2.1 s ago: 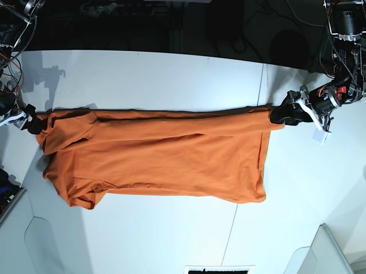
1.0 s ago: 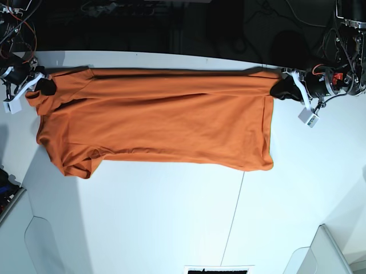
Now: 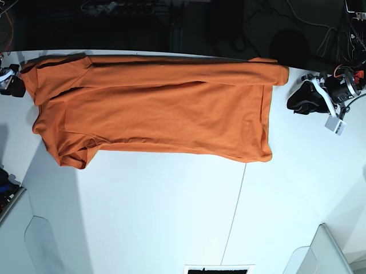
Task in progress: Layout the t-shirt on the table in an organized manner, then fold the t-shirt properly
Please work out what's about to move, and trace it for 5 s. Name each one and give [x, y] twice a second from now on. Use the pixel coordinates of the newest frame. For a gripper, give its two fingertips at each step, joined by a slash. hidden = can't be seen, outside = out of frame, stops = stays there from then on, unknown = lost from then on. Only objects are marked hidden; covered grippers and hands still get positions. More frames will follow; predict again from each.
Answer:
robot's left gripper: [294, 111]/[285, 106] [297, 125]/[287, 118] [288, 158]/[273, 152] [266, 159]/[250, 154] [261, 174]/[261, 174] [273, 166]/[272, 166] [270, 115]/[270, 114] [282, 129]/[275, 123] [306, 117]/[295, 113] [294, 109]/[279, 108] [269, 108]/[254, 104]
robot's right gripper: [19, 100]/[9, 97] [37, 163]/[24, 163] [55, 155]/[44, 154] [60, 155]/[49, 154] [49, 163]/[48, 163] [36, 161]/[35, 161] [36, 126]/[35, 126] [31, 132]/[20, 132] [24, 148]/[24, 148] [60, 121]/[60, 121] [60, 121]/[60, 121]

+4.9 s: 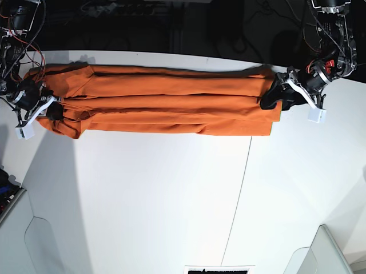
orange t-shirt: [153, 103] [152, 103] [147, 105] [123, 103] [117, 103] [115, 103] [116, 103] [123, 103] [129, 107] [138, 112] [151, 113]
robot's left gripper: [273, 108]/[259, 105] [252, 102]/[250, 102] [254, 132]/[252, 131] [159, 109]/[157, 108] [133, 122]/[114, 106] [116, 119]/[99, 102] [124, 125]/[107, 107] [192, 139]/[174, 126] [235, 120]/[218, 111] [193, 108]/[177, 97] [191, 107]/[175, 97]
robot's right gripper: [60, 121]/[60, 121] [60, 121]/[60, 121] [61, 122]/[60, 122] [61, 122]/[61, 122] [66, 126]/[57, 125] [26, 135]/[12, 134] [45, 105]/[30, 103] [55, 105]/[54, 105] [51, 123]/[49, 123] [82, 142]/[80, 142] [163, 124]/[161, 126]

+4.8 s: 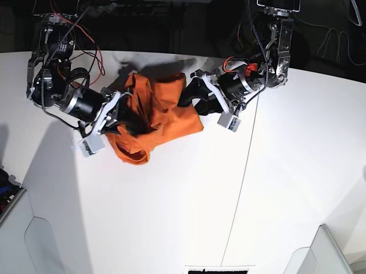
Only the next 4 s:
orange t-shirt: [151, 112] [152, 113] [152, 113] [152, 113] [152, 112] [161, 114] [174, 119] [176, 124] [177, 126]
robot's left gripper: [191, 107]/[174, 97] [192, 109]/[175, 99] [221, 116]/[204, 108] [215, 129]/[208, 122] [145, 99]/[139, 92] [179, 101]/[174, 94] [182, 146]/[178, 139] [195, 163]/[190, 155] [241, 107]/[235, 100]
robot's right gripper: [138, 137]/[136, 138] [188, 111]/[173, 123] [138, 176]/[124, 183] [113, 186]/[113, 186] [140, 170]/[140, 170] [144, 145]/[144, 146] [158, 121]/[158, 121] [139, 133]/[139, 133] [117, 107]/[117, 107]

